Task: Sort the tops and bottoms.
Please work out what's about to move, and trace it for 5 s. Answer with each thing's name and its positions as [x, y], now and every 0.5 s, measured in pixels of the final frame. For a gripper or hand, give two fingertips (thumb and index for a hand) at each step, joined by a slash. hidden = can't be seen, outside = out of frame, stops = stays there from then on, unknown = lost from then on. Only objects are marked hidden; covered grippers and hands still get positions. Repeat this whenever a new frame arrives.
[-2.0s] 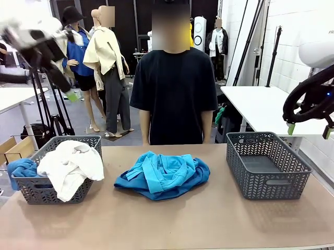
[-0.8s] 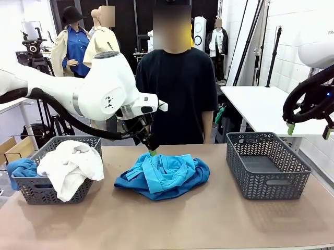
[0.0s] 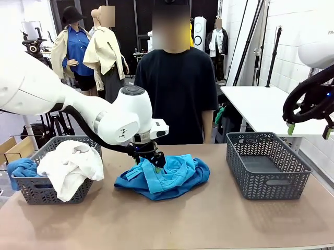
light blue shirt: [162, 171] [162, 172] [163, 172] [164, 171] [164, 165] [159, 149] [148, 122] [152, 102] [159, 97] [156, 99] [148, 90]
human hand on the left: outside outside outside outside outside outside outside outside [111, 96]/[104, 99] [76, 98]/[68, 102] [74, 114]/[67, 123]
robot's left gripper: [158, 170]/[139, 162] [162, 177]/[143, 170] [161, 176]/[149, 172] [158, 174]/[154, 173] [158, 164]/[156, 163] [145, 124]/[143, 123] [137, 67]/[134, 66] [144, 31]/[141, 30] [146, 25]/[143, 24] stops

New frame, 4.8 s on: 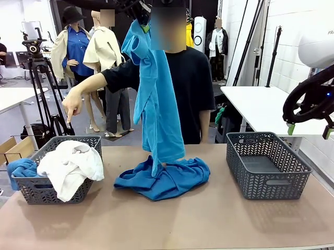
light blue shirt: [156, 97] [136, 79] [85, 66] [55, 79] [53, 105] [58, 123] [63, 141] [63, 146] [63, 147] [61, 148] [58, 150]
human hand on the left: [75, 114]/[68, 123] [73, 114]/[66, 124] [71, 114]/[64, 124] [76, 111]/[69, 120] [83, 107]/[77, 115] [83, 108]/[76, 115] [83, 108]/[76, 116] [82, 109]/[74, 117] [81, 109]/[73, 116] [81, 109]/[73, 115] [90, 115]/[83, 119]
robot's left gripper: [146, 28]/[143, 26] [125, 15]/[122, 14] outside [24, 2]/[20, 0] [30, 41]/[26, 39] [48, 91]/[45, 90] [50, 124]/[47, 122] [46, 139]/[43, 138] [50, 138]/[41, 134] [49, 125]/[28, 117] [25, 74]/outside

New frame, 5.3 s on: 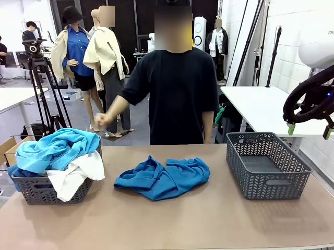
robot's right gripper: [324, 138]/[291, 134] [324, 138]/[291, 134] [324, 138]/[291, 134] [324, 138]/[291, 134] [271, 114]/[243, 112] [200, 125]/[176, 122] [183, 161]/[159, 161] [182, 153]/[157, 153] [174, 167]/[151, 169] [170, 176]/[149, 179] [170, 184]/[148, 188]

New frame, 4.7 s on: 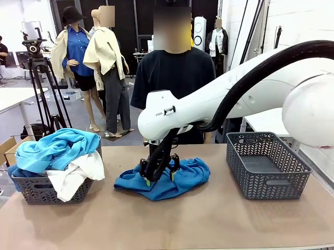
dark blue garment: [163, 179] [163, 180] [163, 180] [163, 179] [163, 179] [168, 160] [168, 115] [169, 102] [170, 97] stops
human hand on the left: outside outside outside outside outside outside outside outside [102, 91]/[95, 91] [79, 115]/[71, 121] [71, 115]/[64, 122]
robot's right gripper: [170, 180]/[148, 184] [171, 185]/[149, 190] [168, 185]/[151, 191] [163, 187]/[155, 189] [162, 187]/[156, 189] [166, 147]/[160, 149] [178, 84]/[171, 85] [172, 76]/[165, 77] [175, 70]/[168, 71] stops

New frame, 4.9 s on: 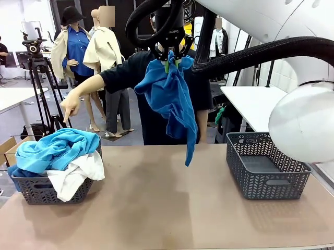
dark blue garment: [169, 98] [169, 98] [167, 98] [134, 104] [107, 105] [91, 104] [81, 105] [71, 106] [67, 114] [64, 126] [60, 142]
robot's right gripper: [175, 71]/[168, 72] [175, 71]/[168, 72] [171, 73]/[164, 73] [136, 73]/[130, 74] [109, 77]/[103, 78] [87, 74]/[80, 76] [67, 81]/[60, 81] [69, 80]/[61, 80] [69, 89]/[62, 89] [53, 104]/[47, 105] [49, 140]/[42, 141]

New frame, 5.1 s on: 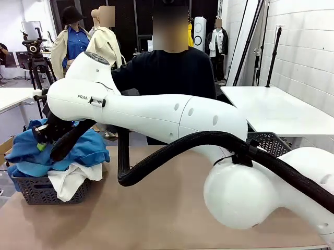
human hand on the left: [77, 110]/[69, 118] [77, 110]/[69, 118] [77, 110]/[69, 118] [77, 110]/[70, 117] [103, 126]/[97, 128] outside outside outside outside outside outside
robot's left gripper: outside outside outside outside outside outside outside [2, 81]/outside [34, 110]/[1, 114] [35, 112]/[4, 115] [35, 111]/[4, 115]
robot's right gripper: [49, 144]/[42, 145] [58, 146]/[44, 150] [63, 134]/[39, 140] [86, 112]/[64, 119] [171, 95]/[152, 109] [203, 95]/[177, 110] [200, 98]/[174, 113] [265, 81]/[233, 97] [312, 141]/[272, 145] [310, 151]/[272, 155] [311, 150]/[272, 153]

